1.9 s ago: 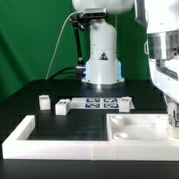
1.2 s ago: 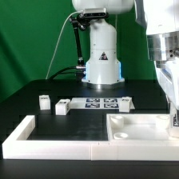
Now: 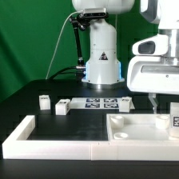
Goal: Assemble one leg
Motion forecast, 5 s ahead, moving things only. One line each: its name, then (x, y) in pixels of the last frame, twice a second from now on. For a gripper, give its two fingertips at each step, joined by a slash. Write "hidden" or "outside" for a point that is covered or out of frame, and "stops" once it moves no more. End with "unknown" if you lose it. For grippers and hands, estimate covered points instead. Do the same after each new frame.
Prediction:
gripper: (162, 113)/outside (168, 115)/outside (170, 115)/outside (169, 114)/outside (173, 113)/(175, 118) (176, 113)/(174, 117) (172, 111)/(177, 121) (165, 112)/outside (162, 112)/outside (165, 113)/outside (169, 113)/outside

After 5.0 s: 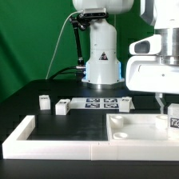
gripper: (169, 113)/outside (169, 113)/outside (176, 112)/(177, 116) (177, 112)/(176, 116) (177, 110)/(177, 118) (170, 110)/outside (163, 110)/outside (159, 113)/outside (168, 113)/outside (167, 112)/outside (171, 111)/(175, 114)

